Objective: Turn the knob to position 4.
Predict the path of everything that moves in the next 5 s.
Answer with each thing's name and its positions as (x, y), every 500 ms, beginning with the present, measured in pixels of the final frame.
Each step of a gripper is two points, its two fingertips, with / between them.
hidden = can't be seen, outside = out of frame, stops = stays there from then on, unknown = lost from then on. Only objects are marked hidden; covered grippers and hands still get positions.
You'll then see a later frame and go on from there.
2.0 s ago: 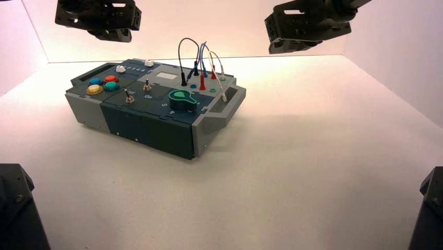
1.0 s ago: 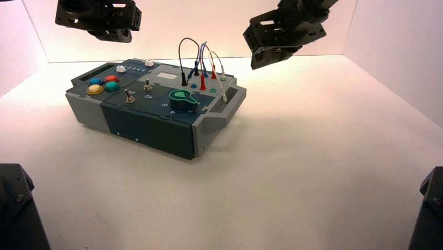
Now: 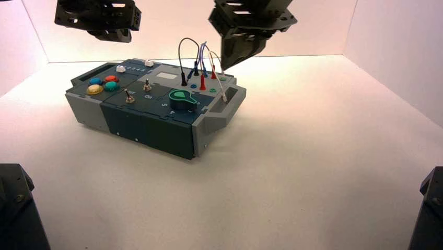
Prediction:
robot's right gripper: (225, 64)/(225, 64) (209, 74)/(209, 74) (197, 94)/(197, 93) (189, 94)/(189, 94) (204, 86)/(204, 86) (204, 91)/(204, 91) (202, 92)/(202, 92) (193, 100)/(193, 100) (190, 102)/(190, 102) (187, 102)/(187, 102) (185, 102)/(185, 102)

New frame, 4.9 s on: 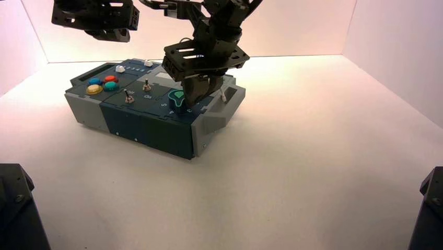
robot's right gripper: (186, 102)/(186, 102) (173, 97)/(173, 97) (170, 92)/(170, 92) (158, 83)/(159, 83) (157, 91)/(157, 91) (157, 92)/(157, 92) (158, 97)/(158, 97) (158, 97)/(158, 97) (158, 97)/(158, 97) (159, 98)/(159, 98) (161, 102)/(161, 102)

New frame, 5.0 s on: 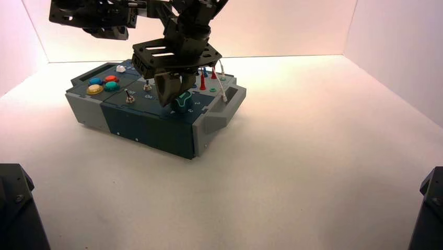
robot's right gripper: (161, 102)/(161, 102) (154, 80)/(154, 80) (163, 82)/(164, 82) (175, 87)/(175, 87) (181, 94)/(181, 94) (183, 100)/(183, 100) (183, 104)/(184, 104) (181, 102)/(182, 102) (180, 103)/(181, 103) (178, 101)/(178, 101) (176, 88)/(177, 88)

